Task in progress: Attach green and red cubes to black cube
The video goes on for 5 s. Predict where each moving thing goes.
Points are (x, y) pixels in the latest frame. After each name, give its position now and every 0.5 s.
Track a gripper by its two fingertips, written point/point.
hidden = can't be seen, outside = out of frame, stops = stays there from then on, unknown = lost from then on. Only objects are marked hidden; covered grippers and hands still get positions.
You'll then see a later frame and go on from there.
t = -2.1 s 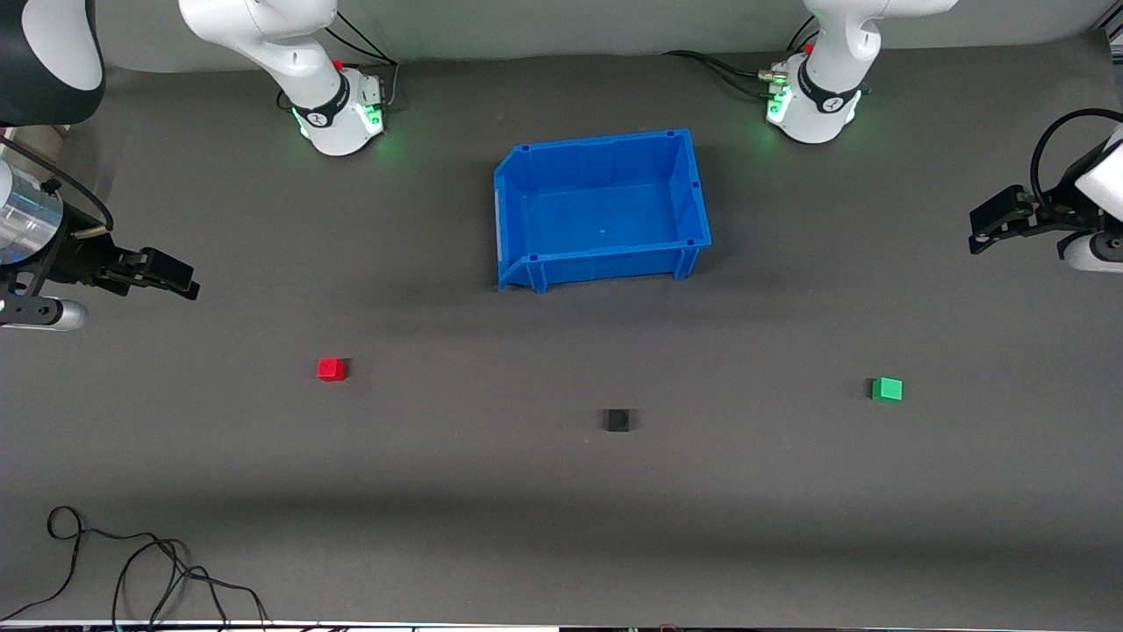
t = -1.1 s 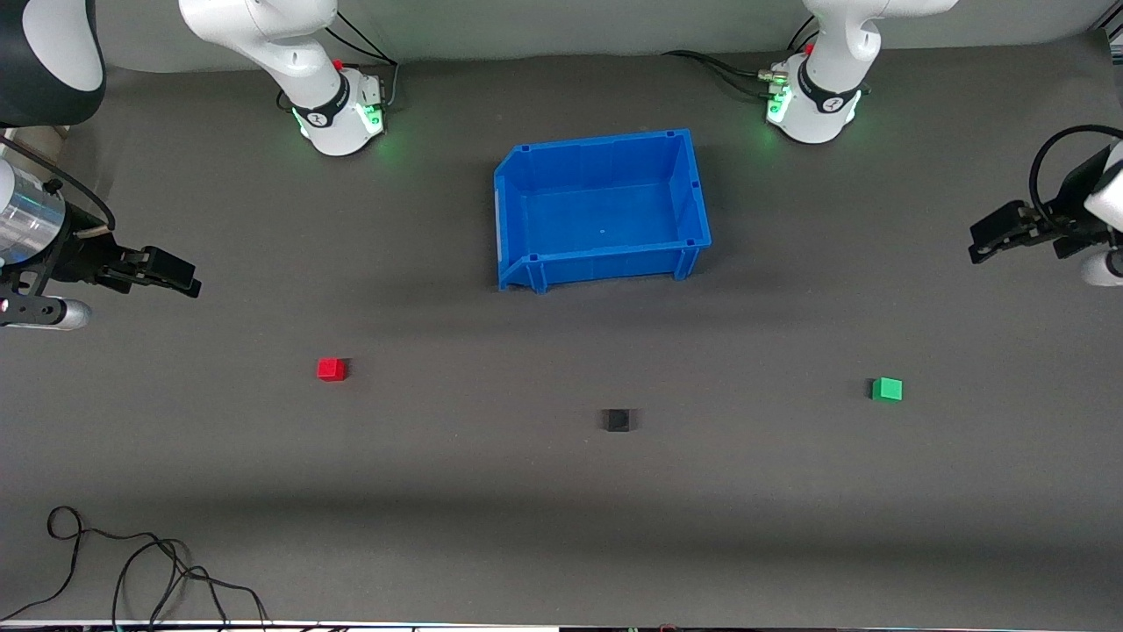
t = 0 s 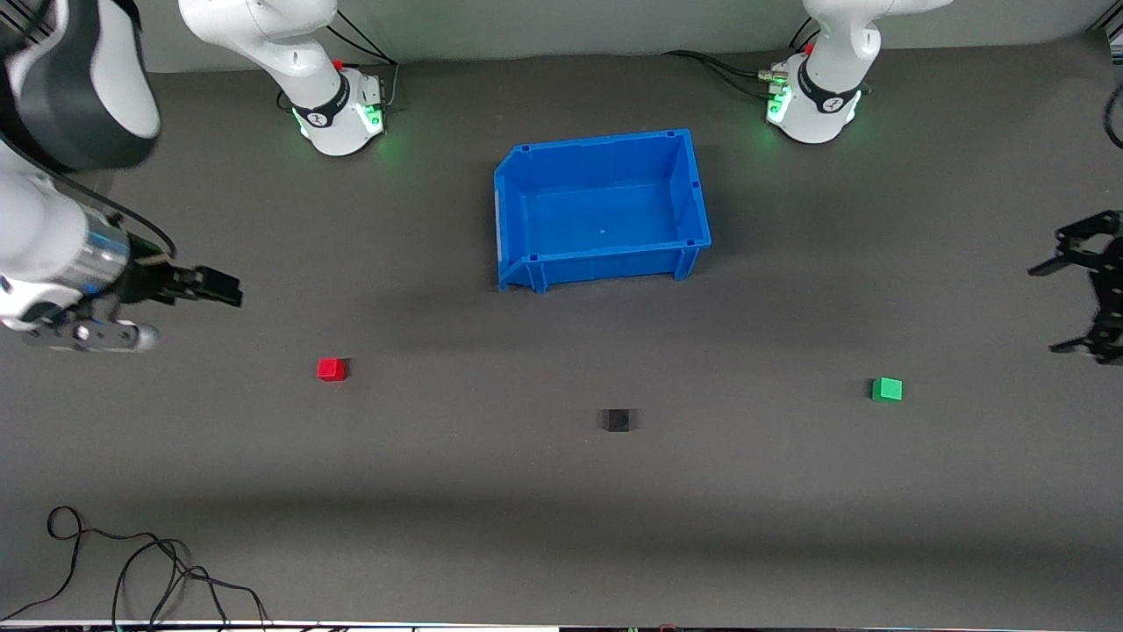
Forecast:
green cube: (888, 390) (888, 390) (888, 390) (888, 390) (888, 390) (888, 390) (888, 390) (893, 392) (908, 404) (852, 412) (768, 416)
robot's left gripper: (1052, 346)/(1033, 276) (1053, 373)/(1031, 305) (974, 411)/(964, 352) (936, 415)/(928, 364) (909, 415)/(904, 368) (897, 412)/(894, 366) (886, 408)/(884, 376) (887, 406)/(886, 387) (916, 417)/(911, 395) (848, 427)/(843, 404) (764, 429)/(762, 406)
robot's right gripper: (176, 299)/(237, 300) (236, 338)/(289, 341) (275, 368)/(322, 370) (300, 382)/(343, 385) (313, 380)/(356, 382) (321, 379)/(364, 380) (317, 378)/(356, 379) (323, 380)/(350, 380) stops

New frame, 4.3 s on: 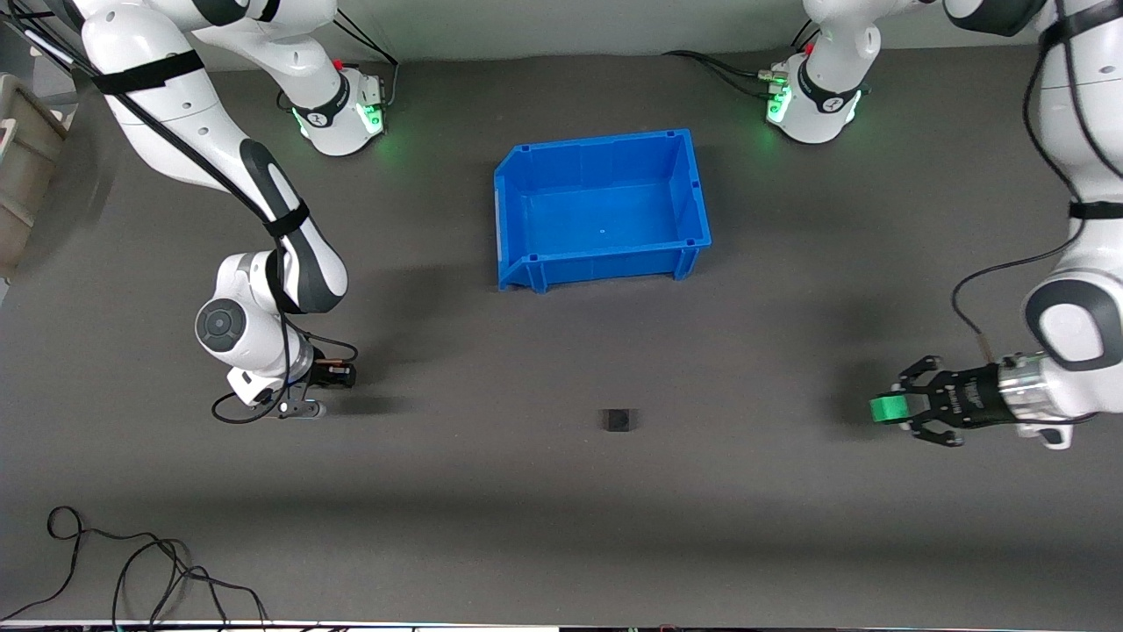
green cube: (888, 409) (800, 417) (725, 413) (685, 413) (658, 417) (652, 430) (643, 428) (638, 424) (637, 421) (645, 418) (653, 420)
robot's left gripper: (887, 422)/(882, 399) (795, 431)/(791, 408) (723, 426)/(722, 404) (664, 421)/(664, 400) (653, 431)/(653, 411) (649, 446)/(647, 426) (639, 442)/(636, 422) (634, 437)/(631, 417) (634, 431)/(631, 412) (643, 432)/(641, 412) (646, 427)/(644, 407)
robot's right gripper: (323, 383)/(348, 383) (322, 385)/(346, 386) (328, 387)/(342, 387) (333, 388)/(335, 388) (328, 388)/(360, 388) (327, 392)/(371, 382) (315, 391)/(358, 379) stops

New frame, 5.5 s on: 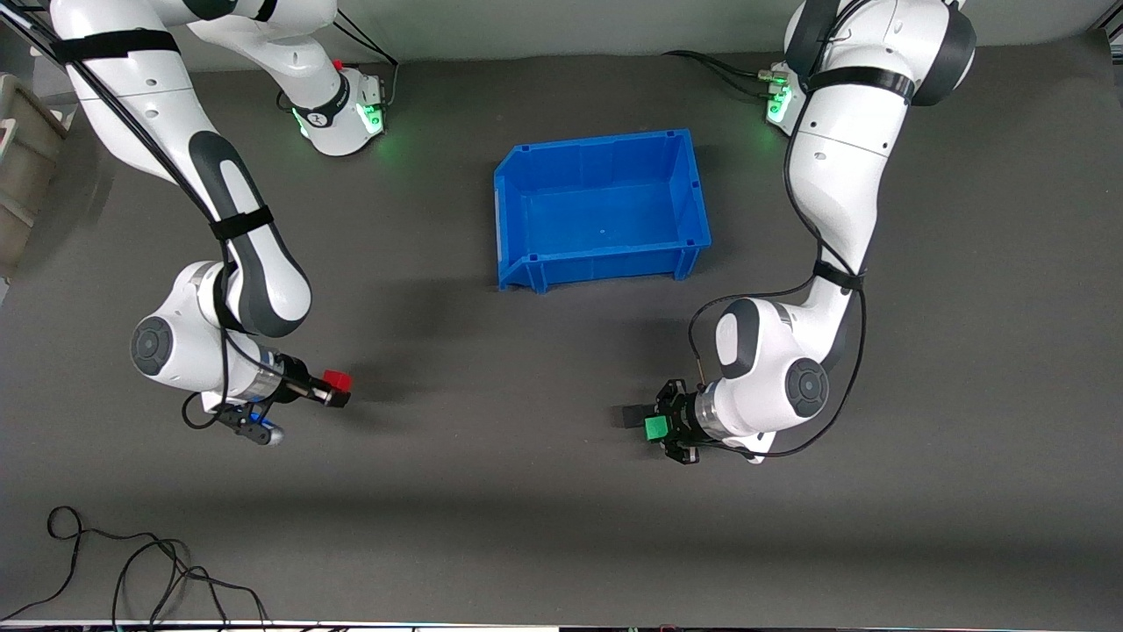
red cube: (337, 383) (413, 410) (485, 421) (539, 409) (542, 415) (547, 417) (560, 407) stops
green cube: (656, 427) (655, 428) (648, 425) (639, 430) (627, 425) (616, 421) (610, 420) stops
black cube: (632, 416) (632, 418) (625, 414) (616, 421) (604, 416) (593, 412) (587, 411) stops
robot's left gripper: (652, 440)/(649, 419) (652, 441)/(649, 420) (644, 438)/(641, 417) (636, 444)/(631, 424) (621, 437)/(617, 416) (613, 436)/(609, 415) (607, 433)/(603, 413) stops
robot's right gripper: (332, 390)/(348, 399) (408, 408)/(413, 430) (483, 416)/(485, 439) (533, 404)/(534, 426) (539, 408)/(539, 430) (538, 414)/(538, 435) (553, 401)/(554, 422) stops

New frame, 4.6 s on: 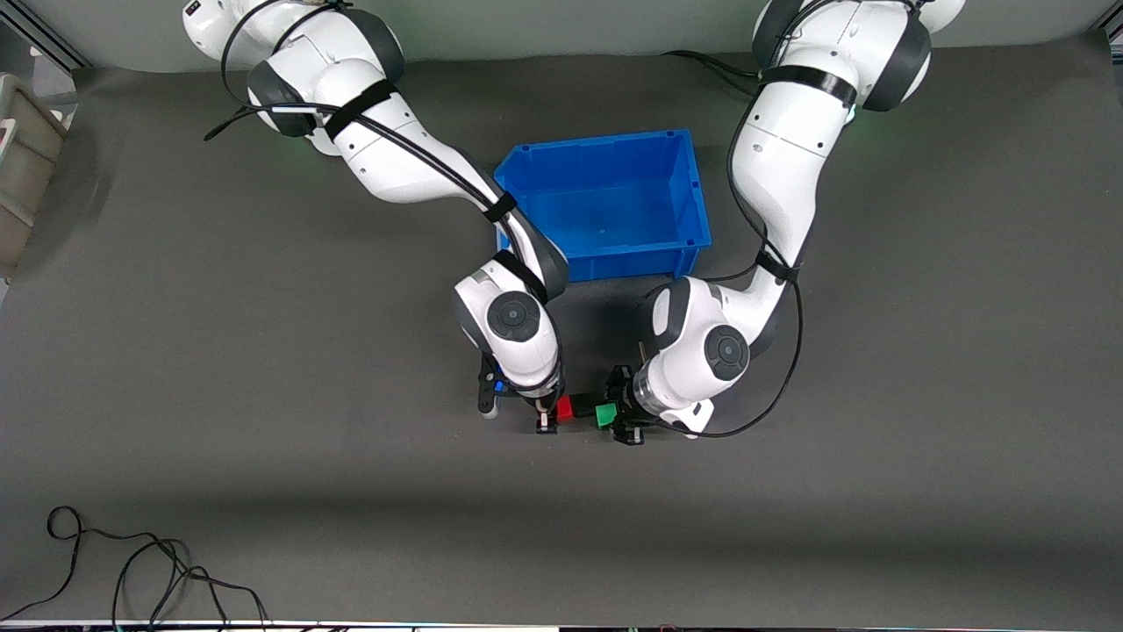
robot's left gripper: (603, 427)/(600, 407) (603, 428)/(600, 408) (603, 428)/(600, 408) (604, 429)/(601, 406) (611, 441)/(605, 394) (636, 440)/(636, 392) (660, 435)/(665, 384) (683, 429)/(692, 379) (697, 417)/(711, 368) (771, 392)/(797, 348) (856, 356)/(897, 319)
robot's right gripper: (553, 404)/(553, 425) (555, 401)/(555, 422) (555, 400)/(556, 420) (555, 403)/(555, 423) (555, 402)/(555, 423) (556, 402)/(556, 423) (556, 398)/(556, 429) (555, 398)/(553, 442) (510, 386)/(514, 438) (436, 352)/(448, 411) (395, 349)/(412, 406)

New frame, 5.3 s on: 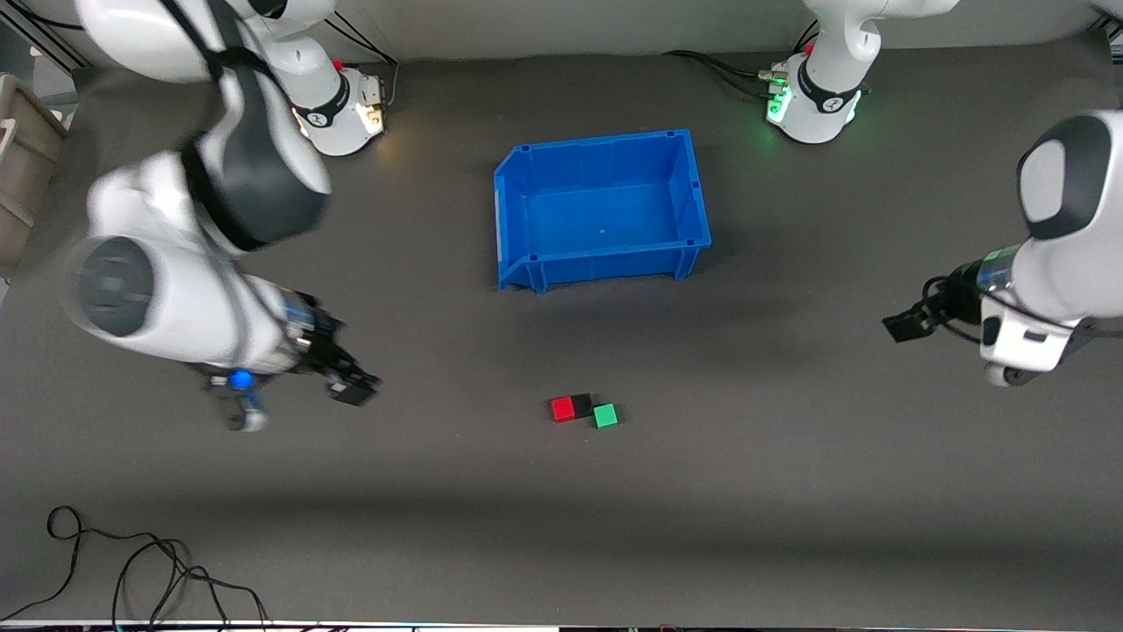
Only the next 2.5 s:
robot's left gripper: (888, 325)/(937, 292) (949, 264)/(1009, 242) (941, 248)/(1010, 240) (944, 241)/(1020, 239) stops
robot's right gripper: (340, 331)/(372, 382) (194, 283)/(247, 315) (159, 292)/(223, 300) (157, 285)/(218, 289) (175, 279)/(237, 280) (175, 280)/(237, 281)

